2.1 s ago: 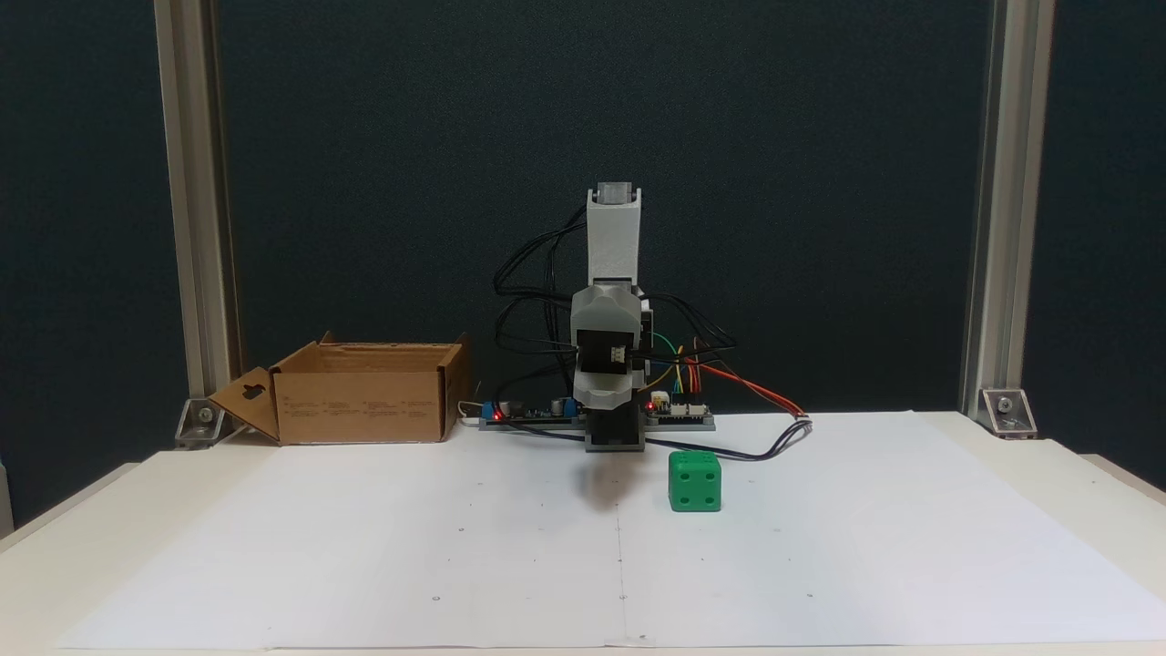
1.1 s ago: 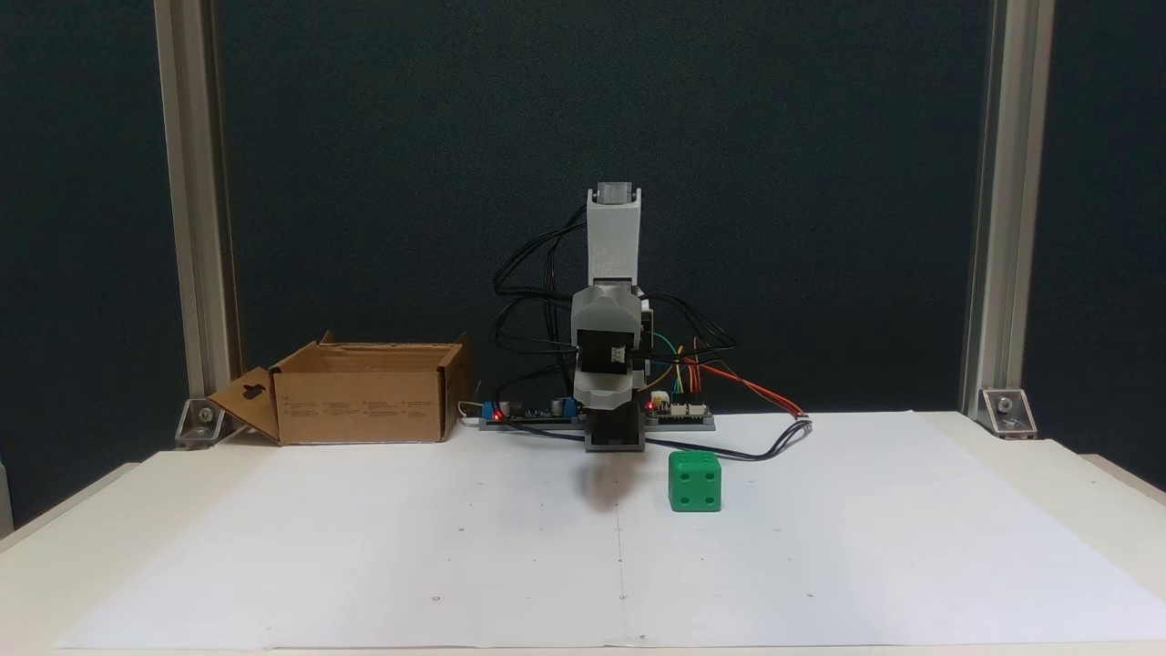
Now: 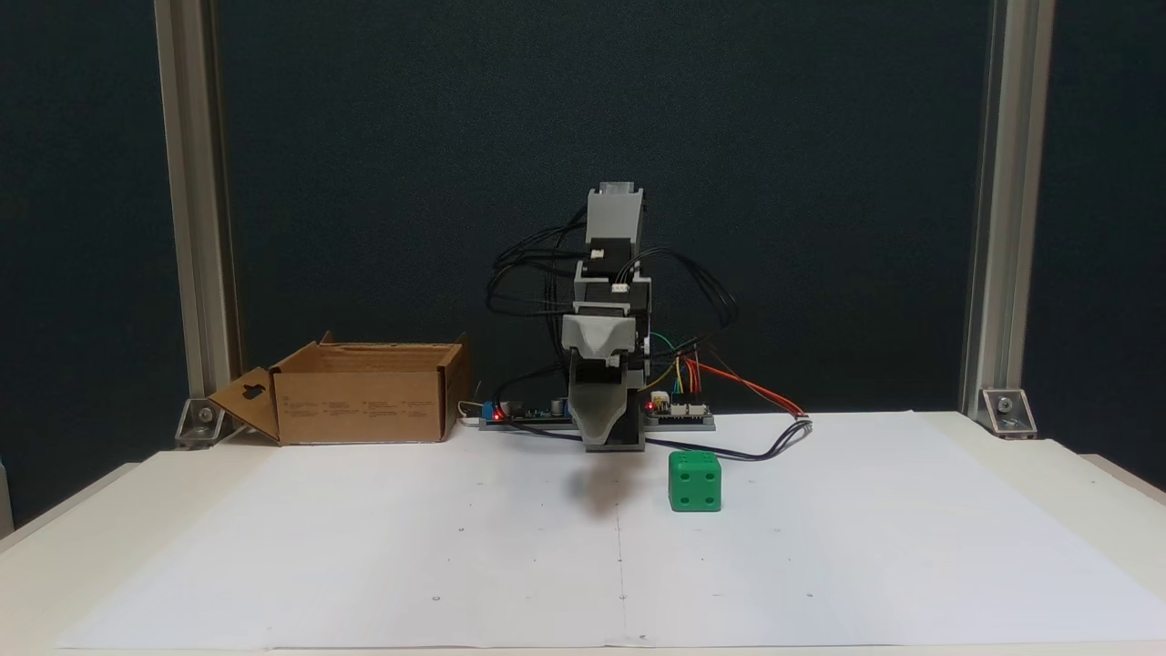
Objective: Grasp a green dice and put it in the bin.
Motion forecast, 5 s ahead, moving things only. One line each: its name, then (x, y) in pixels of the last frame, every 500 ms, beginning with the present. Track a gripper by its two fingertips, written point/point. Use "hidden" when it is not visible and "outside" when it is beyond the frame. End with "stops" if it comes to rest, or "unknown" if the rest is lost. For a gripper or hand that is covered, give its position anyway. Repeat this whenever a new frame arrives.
robot gripper: (594, 354)/(594, 441) (607, 421)/(609, 430) (614, 363)/(616, 368) (672, 368)/(665, 361) (694, 384)/(683, 377) (689, 388)/(680, 380) (688, 408)/(679, 398) (685, 434)/(678, 422) (685, 464)/(680, 447) (687, 486)/(684, 467) (688, 502)/(686, 480)

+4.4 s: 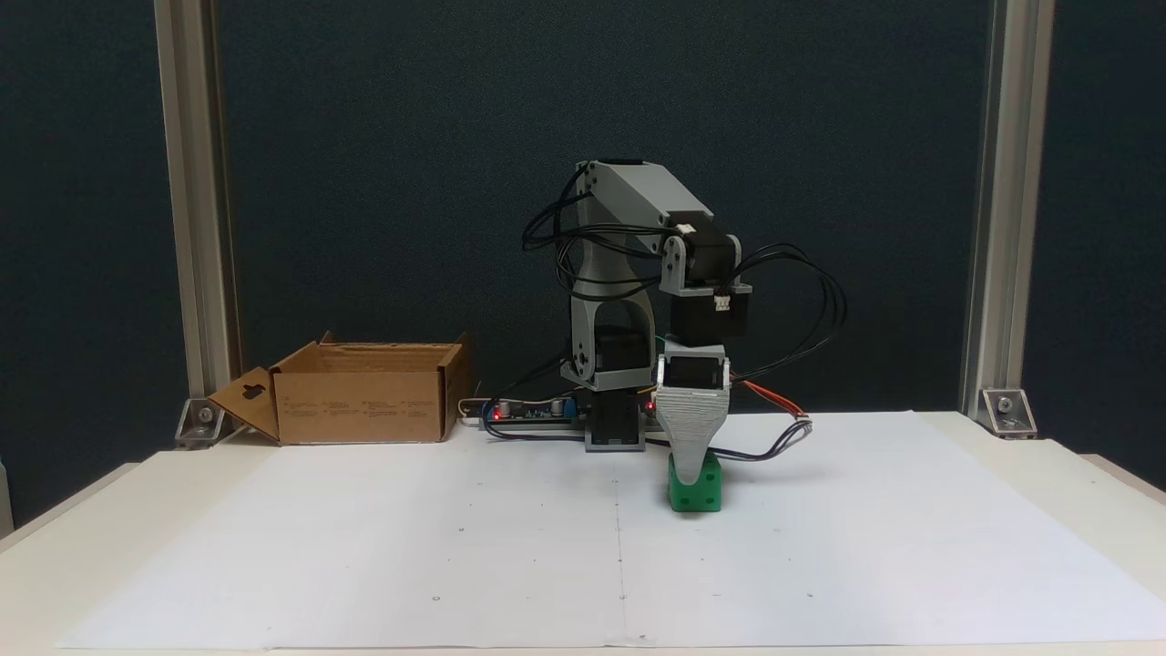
green dice: (694, 481) (694, 481) (694, 481) (694, 481) (693, 481) (691, 475) (683, 383) (570, 333) (450, 307) (384, 320) (370, 364)
robot gripper: (687, 483)/(683, 465) (688, 499)/(685, 478) (688, 512)/(687, 489) (687, 514)/(687, 490) (685, 512)/(688, 490) (687, 505)/(687, 484) (675, 407)/(688, 395) (546, 351)/(584, 348) (415, 320)/(471, 324) (352, 331)/(408, 334) (339, 364)/(399, 363)

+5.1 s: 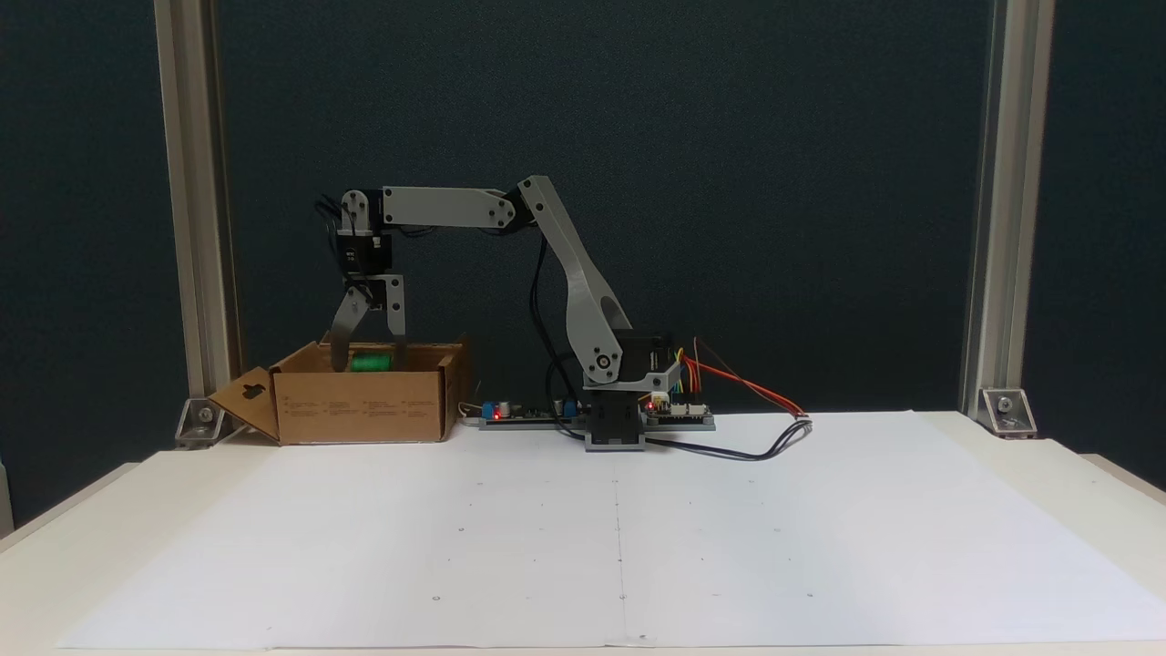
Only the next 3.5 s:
robot gripper: (339, 372)/(399, 370) (426, 312)/(468, 335) (514, 253)/(536, 300) (573, 240)/(582, 305) (589, 296)/(593, 372) (605, 353)/(604, 439) (608, 325)/(607, 425) (607, 277)/(608, 391)

